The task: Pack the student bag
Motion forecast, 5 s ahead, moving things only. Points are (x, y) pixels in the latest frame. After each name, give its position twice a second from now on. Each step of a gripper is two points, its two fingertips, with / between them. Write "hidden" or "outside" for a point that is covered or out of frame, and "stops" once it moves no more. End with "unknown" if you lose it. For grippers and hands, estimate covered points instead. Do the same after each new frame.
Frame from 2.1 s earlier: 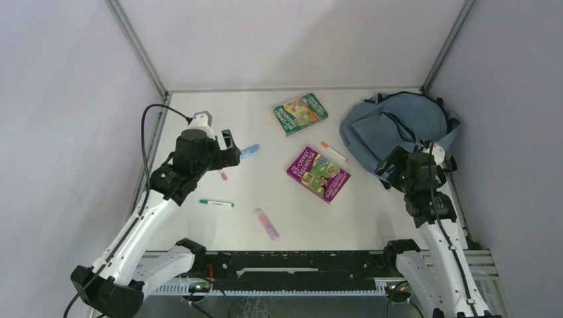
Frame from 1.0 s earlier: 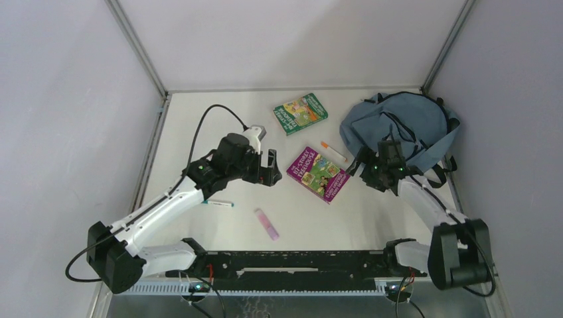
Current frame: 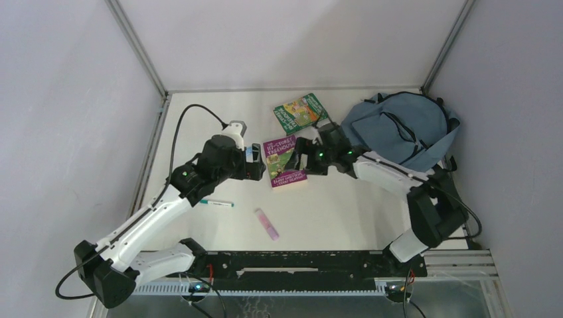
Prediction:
blue backpack: (398, 135) (398, 135) (398, 135) (398, 136) (398, 136) (395, 138) (392, 140) (380, 134) (380, 134) (378, 138) (377, 158)
white marker with orange cap: hidden (333, 151) (327, 157) (322, 161) (320, 162) stops
robot's left gripper: (239, 163)/(264, 166) (243, 162)/(267, 165) (246, 162)/(269, 165) (252, 165)/(275, 168) (259, 167)/(281, 170) (260, 167)/(282, 170) (259, 166)/(281, 169) (256, 163)/(278, 166) (266, 170)/(288, 174) (273, 168)/(294, 173) (308, 163)/(327, 164)
robot's right gripper: (287, 167)/(305, 171) (323, 134)/(341, 142) (312, 149)/(331, 157) (322, 137)/(342, 144) (361, 155)/(382, 158) (356, 155)/(356, 155) (355, 135)/(355, 135) (363, 78)/(373, 99) (417, 149)/(428, 170) (410, 164)/(410, 164) (394, 175)/(398, 196)

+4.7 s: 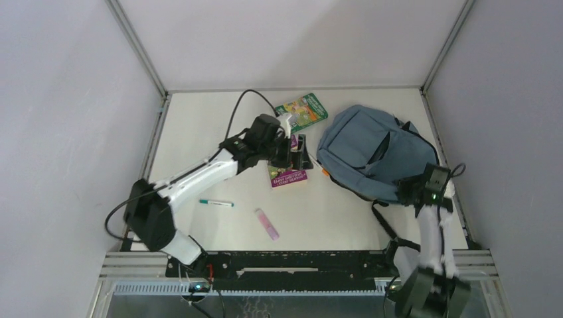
blue backpack: (376, 156) (377, 160) (377, 161) (376, 162) (387, 161) (392, 168) (382, 172) (378, 173) (377, 173) (385, 162) (388, 159)
robot's left gripper: (292, 164)/(312, 166) (310, 165)/(326, 164) (335, 152)/(350, 151) (331, 136)/(350, 138) (304, 166)/(323, 168) (325, 167)/(342, 167) (334, 158)/(351, 159) (311, 142)/(330, 144) (281, 160)/(301, 161) (278, 156)/(298, 157) (295, 164)/(314, 169)
robot's right gripper: (395, 182)/(396, 190) (395, 171)/(404, 191) (402, 164)/(414, 183) (409, 174)/(421, 194) (419, 178)/(419, 178) (424, 195)/(424, 195) (387, 186)/(394, 209) (372, 168)/(391, 183) (337, 162)/(358, 162) (354, 134)/(354, 134) (369, 135)/(386, 144)

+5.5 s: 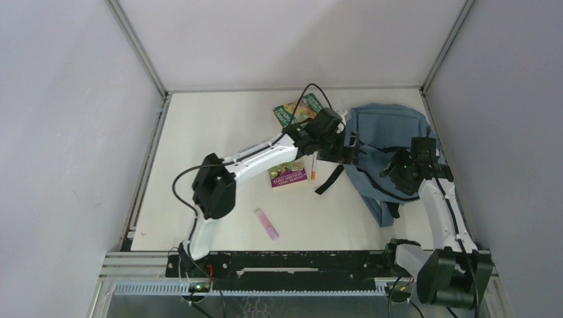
blue backpack: (391, 158) (387, 160) (381, 161) (379, 162) (379, 162) (379, 162) (379, 162) (378, 163) stops
robot's left gripper: (337, 160)/(357, 163) (350, 176)/(357, 177) (335, 182)/(335, 182) (333, 180)/(333, 180) (333, 180)/(333, 180) (333, 180)/(333, 180) (333, 180)/(333, 180) (333, 181)/(333, 181) (331, 180)/(334, 180) (319, 160)/(332, 165) (318, 173)/(332, 178)
robot's right gripper: (382, 175)/(397, 186) (384, 174)/(398, 185) (352, 185)/(367, 190) (349, 190)/(361, 193) (353, 191)/(365, 193) (378, 184)/(387, 197) (377, 194)/(379, 209) (379, 190)/(379, 190) (394, 135)/(394, 135) (393, 126)/(393, 126) (394, 134)/(394, 134)

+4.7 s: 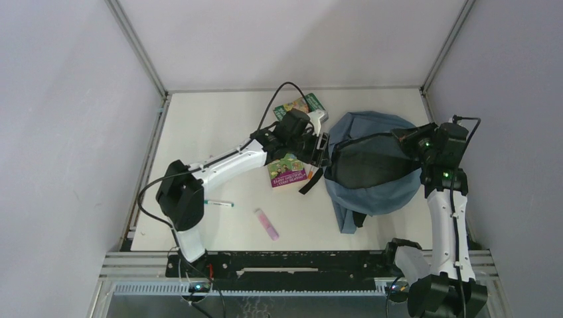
blue backpack: (373, 166) (377, 164) (394, 176) (392, 188) stops
robot's left gripper: (317, 158)/(330, 163) (331, 185)/(332, 186) (352, 158)/(352, 158) (335, 150)/(342, 153) (341, 157)/(349, 160) (343, 171)/(348, 178) (355, 154)/(359, 170) (370, 163)/(372, 179) (379, 162)/(379, 162) (375, 150)/(375, 150) (376, 143)/(376, 143)
robot's right gripper: (394, 131)/(394, 131) (397, 137)/(397, 137) (404, 167)/(404, 167) (396, 172)/(396, 172) (396, 161)/(396, 161) (394, 162)/(394, 162) (390, 163)/(390, 163) (388, 164)/(388, 164) (387, 165)/(387, 165) (381, 165)/(388, 176) (371, 165)/(391, 172)

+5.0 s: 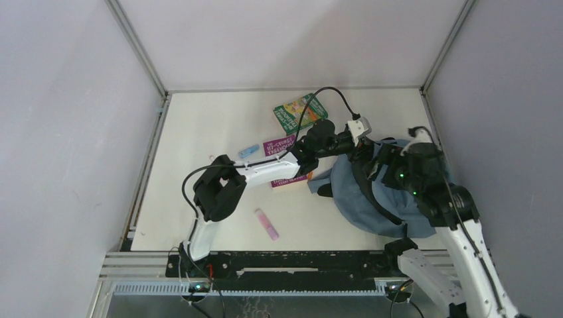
robot's left gripper: (376, 144)/(376, 144) (373, 146)/(373, 146) (357, 131)/(363, 141) (342, 152)/(351, 154) (352, 183)/(364, 185) (345, 186)/(361, 190) (350, 186)/(350, 186) (344, 185)/(344, 185) (326, 195)/(335, 199) (310, 159)/(332, 170) (262, 156)/(286, 158)
robot's right gripper: (366, 167)/(388, 173) (372, 163)/(385, 165) (392, 161)/(392, 161) (386, 165)/(386, 165) (385, 165)/(385, 165) (385, 165)/(385, 165) (391, 165)/(391, 165) (399, 163)/(399, 163) (397, 166)/(397, 166) (400, 170)/(400, 170) (399, 171)/(399, 171)

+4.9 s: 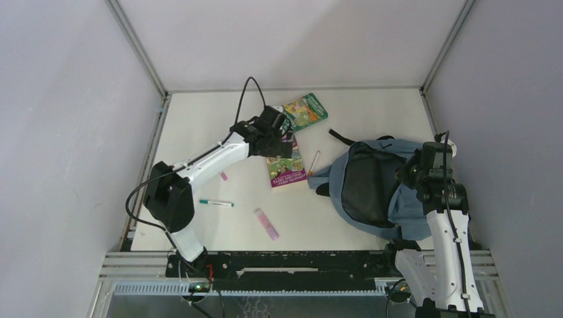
purple book: (285, 162) (285, 162) (285, 162) (284, 162) (282, 163) (279, 164) (276, 168) (275, 175) (274, 180) stops
robot's left gripper: (265, 153)/(289, 155) (258, 158)/(282, 159) (249, 167)/(272, 164) (262, 174)/(281, 167) (267, 172)/(283, 164) (267, 172)/(282, 164) (259, 170)/(276, 164) (257, 171)/(276, 165) (260, 171)/(278, 165) (266, 169)/(282, 163) (253, 174)/(271, 168)
robot's right gripper: (400, 171)/(400, 171) (365, 170)/(384, 177) (312, 156)/(327, 158) (293, 152)/(307, 154) (288, 156)/(298, 158) (289, 155)/(296, 157) (286, 151)/(289, 153) (286, 173)/(293, 176) (287, 176)/(295, 181) (286, 174)/(290, 177) (289, 175)/(296, 181)

